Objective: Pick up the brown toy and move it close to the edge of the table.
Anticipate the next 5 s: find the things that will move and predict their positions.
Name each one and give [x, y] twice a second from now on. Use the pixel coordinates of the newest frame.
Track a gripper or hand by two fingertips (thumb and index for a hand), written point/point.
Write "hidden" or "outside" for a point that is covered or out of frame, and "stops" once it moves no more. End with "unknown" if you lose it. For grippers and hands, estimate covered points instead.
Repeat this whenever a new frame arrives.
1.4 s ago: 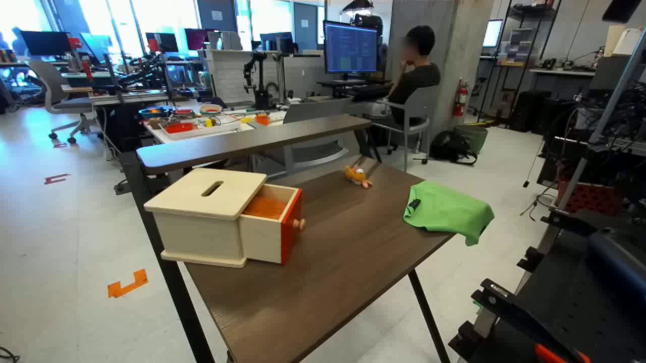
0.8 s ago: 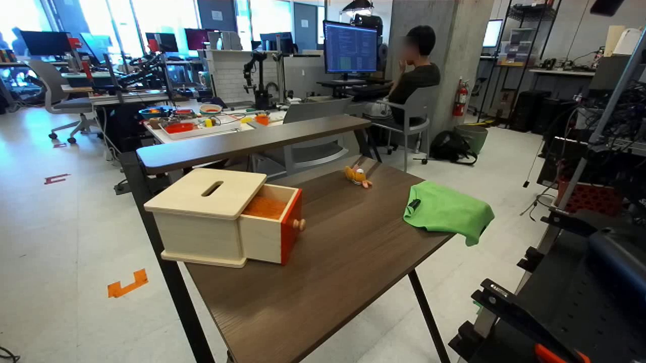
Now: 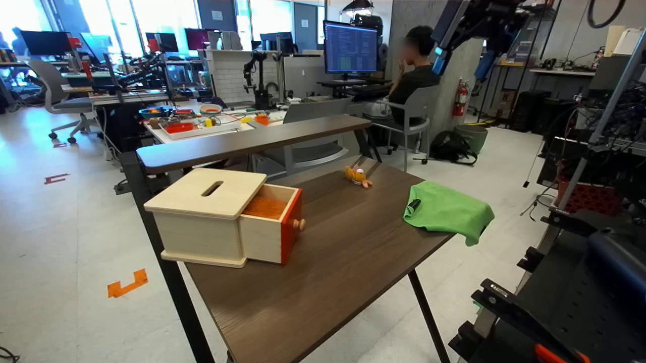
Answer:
brown plush toy: [356, 175] [356, 175] [356, 175] [356, 175] [351, 162] [346, 150] [337, 134] [320, 116] [314, 121] [339, 144] [370, 176]
human hand: outside outside [595, 194]/[590, 199] [577, 195]/[567, 205] outside outside outside outside outside outside outside
gripper: [479, 75]/[441, 73] [431, 121]/[396, 123] [401, 155]/[368, 159] [380, 168]/[350, 171] [365, 176]/[346, 179] [358, 165]/[351, 166] [339, 137]/[333, 137] [319, 118]/[313, 117] [310, 121]/[303, 121] [324, 138]/[317, 138] [366, 178]/[359, 179]

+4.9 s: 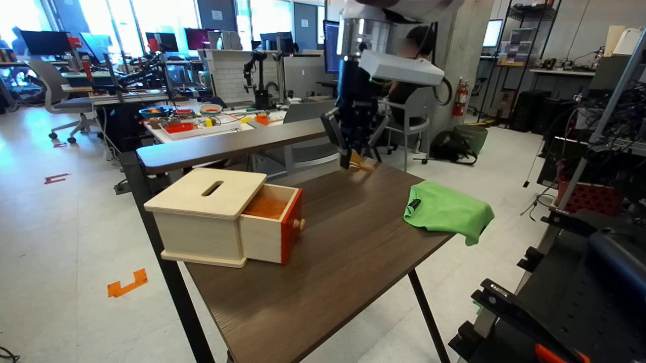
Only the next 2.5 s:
brown plush toy: [356, 160] [407, 220] [436, 239] [463, 255] [439, 247] [411, 238]
gripper: [353, 165]/[345, 166] [406, 223]/[399, 225] [476, 282]/[469, 285] [465, 260]/[458, 262] [430, 238]/[423, 239] [403, 234]/[394, 235]

